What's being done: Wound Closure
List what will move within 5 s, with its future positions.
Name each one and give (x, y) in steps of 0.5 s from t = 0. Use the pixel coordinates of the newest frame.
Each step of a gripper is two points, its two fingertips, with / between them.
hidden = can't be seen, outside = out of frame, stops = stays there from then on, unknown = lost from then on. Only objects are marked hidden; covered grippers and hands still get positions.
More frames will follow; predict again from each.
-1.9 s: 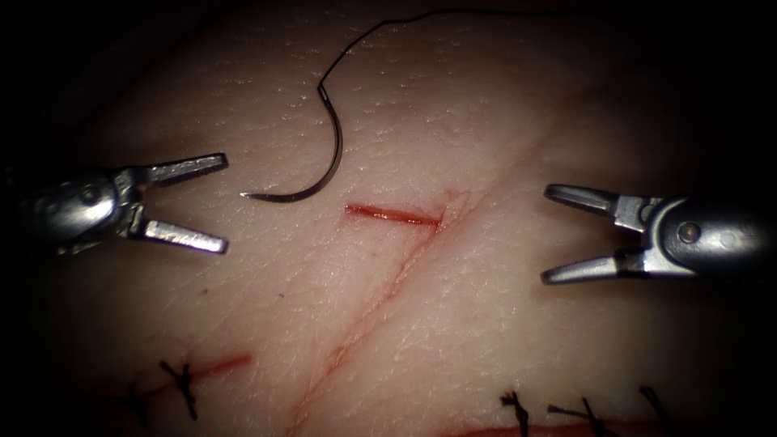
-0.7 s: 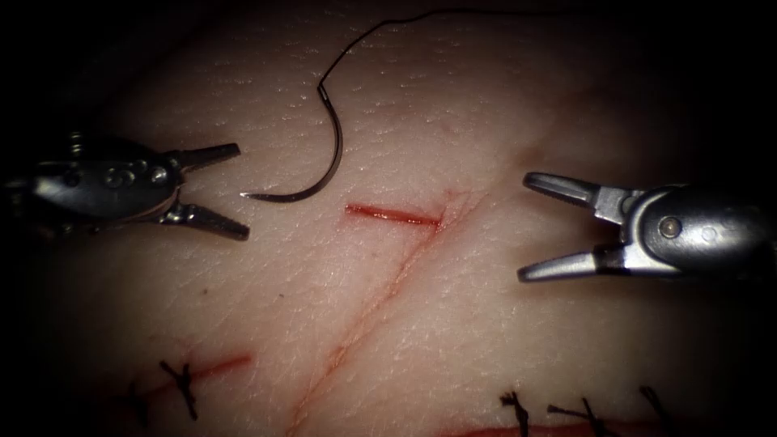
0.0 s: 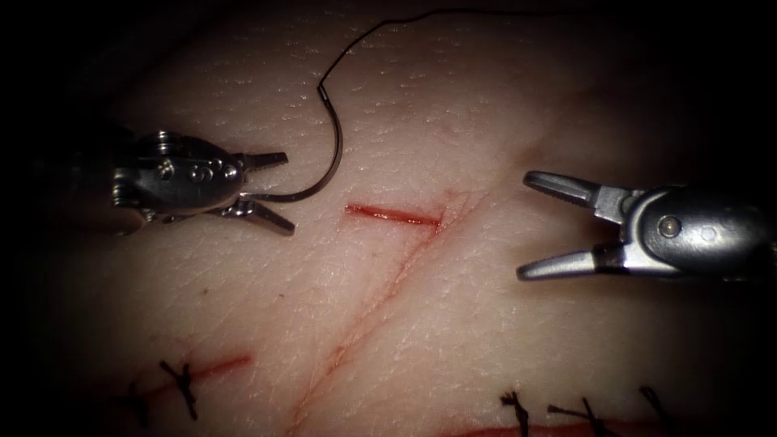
curved suture needle: (316, 164) (316, 164) (314, 163) (306, 141) (314, 144) (333, 134) (351, 149) (365, 160) (371, 166) (373, 169) (371, 176)
black suture thread: (431, 19) (431, 19) (407, 15) (318, 24) (327, 19) (336, 12) (362, 19) (381, 23) (386, 27) (387, 28) (376, 32)
left gripper: (287, 158)/(293, 229) (284, 172)/(290, 239) (288, 191)/(289, 212) (278, 174)/(279, 192) (280, 186)/(283, 209) (295, 182)/(299, 206) (312, 196)/(315, 221) (324, 206)/(328, 231) (330, 212)/(334, 238) (334, 217)/(338, 243) (319, 208)/(330, 255)
right gripper: (524, 177)/(518, 273) (521, 180)/(514, 276) (515, 181)/(507, 278) (511, 175)/(500, 265) (524, 121)/(503, 199) (518, 95)/(499, 160) (487, 106)/(459, 169) (438, 112)/(401, 174) (396, 97)/(351, 161) (393, 87)/(338, 148) (373, 94)/(347, 116)

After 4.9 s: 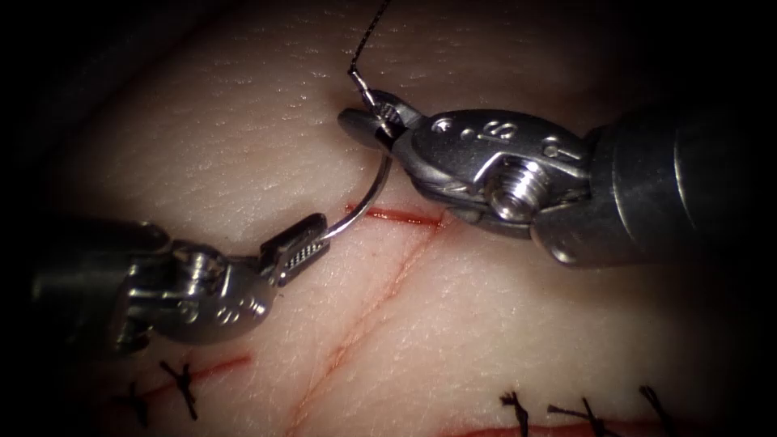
curved suture needle: (365, 174) (393, 187) (446, 192) (442, 220) (404, 211) (374, 208) (368, 226) (363, 226) (367, 227) (397, 204) (428, 180)
black suture thread: (369, 32) (406, 35) (488, 40) (494, 61) (454, 56) (430, 53) (421, 72) (410, 73) (406, 76) (442, 75) (479, 74)
left gripper: (324, 220)/(328, 245) (297, 163)/(341, 294) (340, 168)/(341, 288) (382, 180)/(386, 267) (396, 192)/(404, 263) (392, 215)/(395, 228) (395, 215)/(397, 227) (392, 205)/(395, 220) (396, 206)/(398, 220) (392, 213)/(395, 230) (389, 220)/(392, 241)
right gripper: (367, 95)/(340, 117) (399, 93)/(375, 112) (435, 92)/(421, 117) (409, 123)/(404, 154) (375, 106)/(369, 138) (347, 96)/(340, 130) (373, 76)/(347, 172) (362, 91)/(338, 171) (352, 120)/(342, 153) (383, 111)/(374, 142) (414, 102)/(407, 130)

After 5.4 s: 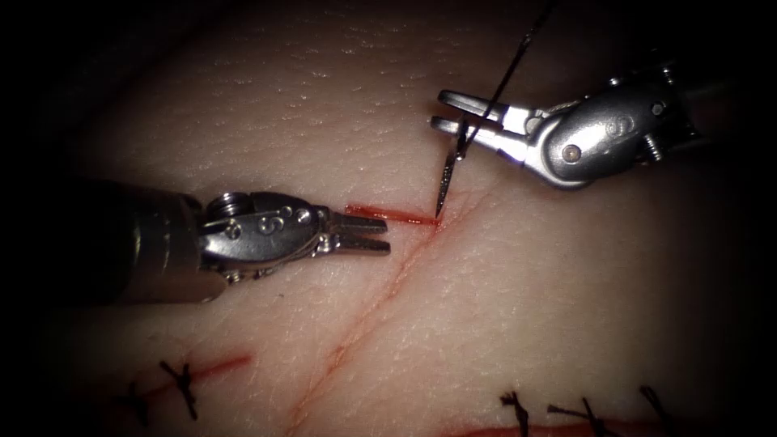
curved suture needle: (453, 161) (446, 164) (432, 161) (416, 153) (410, 146) (400, 158) (396, 174) (397, 188) (397, 202) (393, 209) (390, 215)
black suture thread: (509, 73) (503, 75) (490, 78) (475, 77) (464, 75) (460, 89) (465, 98) (474, 99) (482, 101) (475, 101) (469, 100)
left gripper: (386, 226)/(390, 249) (387, 239)/(389, 253) (381, 248)/(382, 259) (373, 254)/(373, 265) (373, 256)/(373, 268) (372, 259)/(372, 272) stops
right gripper: (439, 95)/(432, 121) (433, 102)/(425, 127) (418, 105)/(411, 129) (401, 103)/(395, 126) (395, 96)/(389, 119) (386, 110)/(380, 133) (383, 129)/(377, 151) (385, 145)/(378, 165) (386, 160)/(379, 180) (380, 169)/(374, 189) (376, 177)/(370, 197)

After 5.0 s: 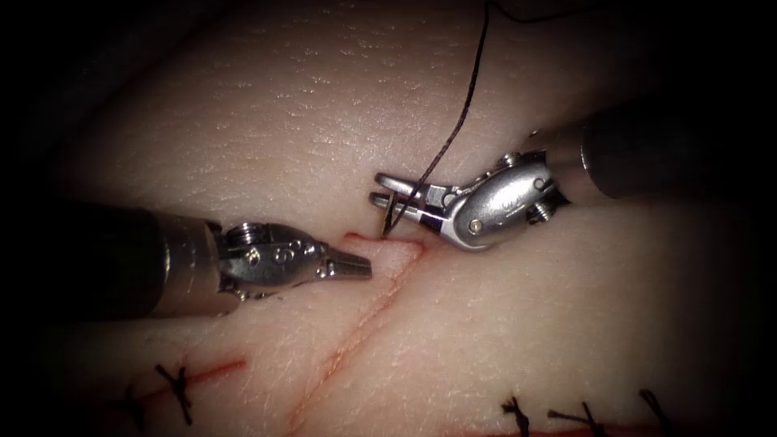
curved suture needle: (390, 215) (390, 217) (399, 210) (408, 200) (408, 197) (405, 201) (402, 201) (404, 193) (405, 187) (402, 192) (399, 202)
black suture thread: (469, 100) (465, 100) (466, 92) (465, 82) (459, 77) (457, 54) (454, 38) (451, 28) (446, 23) (440, 24) (433, 27)
left gripper: (369, 262)/(370, 274) (369, 264)/(370, 277) (377, 264)/(378, 277) (385, 265)/(386, 278) (385, 270)/(386, 282) (381, 274)/(381, 286) (378, 276)/(378, 288) (378, 276)/(378, 289) (378, 276)/(379, 289) (379, 278)/(380, 291) (380, 282)/(381, 294)
right gripper: (376, 177)/(370, 197) (375, 179)/(369, 199) (385, 163)/(380, 185) (397, 144)/(391, 166) (397, 139)/(392, 161) (397, 139)/(392, 156) (397, 135)/(391, 151) (398, 128)/(392, 143) (398, 126)/(393, 140) (394, 135)/(390, 147) (387, 149)/(384, 160)

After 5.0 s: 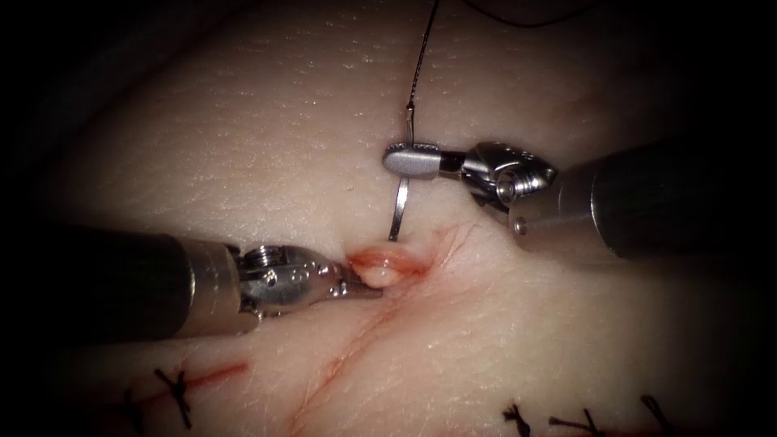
curved suture needle: (399, 202) (391, 229) (389, 247) (392, 240) (390, 226) (388, 230) (387, 257) (388, 255) (391, 241) (393, 234) (394, 227)
black suture thread: (433, 27) (423, 32) (402, 46) (408, 47) (421, 37) (423, 36) (419, 50) (425, 51) (433, 45) (437, 42) (442, 41)
left gripper: (380, 282)/(381, 294) (381, 281)/(382, 294) (378, 278)/(379, 290) (375, 276)/(375, 288) (373, 277)/(373, 290) (373, 278)/(373, 291) (371, 279)/(371, 292) (368, 277)/(368, 290) (373, 270)/(372, 295) (385, 260)/(380, 306) (401, 258)/(398, 291)
right gripper: (387, 149)/(384, 160) (375, 186)/(371, 197) (369, 197)/(369, 225) (376, 163)/(374, 209) (377, 150)/(372, 180) (373, 163)/(370, 179) (370, 193)/(366, 208) (374, 193)/(372, 226) (387, 175)/(385, 220) (402, 162)/(399, 206) (410, 161)/(407, 204)

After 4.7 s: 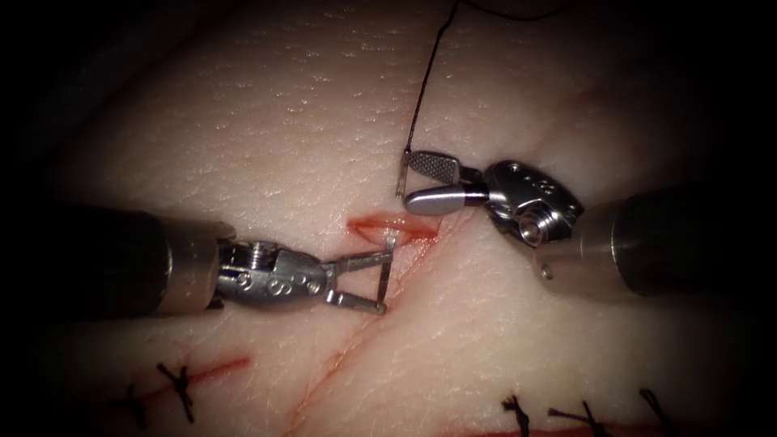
curved suture needle: (393, 232) (395, 223) (390, 243) (387, 277) (386, 254) (388, 163) (399, 121) (420, 176) (430, 196) (435, 206) (438, 210)
black suture thread: (438, 41) (444, 40) (424, 59) (408, 83) (394, 90) (396, 75) (413, 66) (419, 96) (423, 104) (426, 107) (427, 109)
left gripper: (390, 257)/(385, 310) (409, 259)/(407, 279) (406, 268)/(404, 290) (400, 302)/(397, 326) (399, 281)/(397, 308) (405, 195)/(405, 224) (417, 160)/(418, 191) (438, 224)/(438, 250) (446, 249)/(445, 274) (452, 261)/(450, 286) (455, 265)/(454, 291)
right gripper: (407, 158)/(404, 202) (413, 163)/(409, 206) (424, 168)/(421, 212) (430, 177)/(429, 225) (443, 185)/(442, 237) (457, 188)/(456, 241) (461, 184)/(459, 229) (465, 169)/(466, 205) (461, 191)/(465, 218) (442, 193)/(446, 216) (419, 187)/(417, 209)

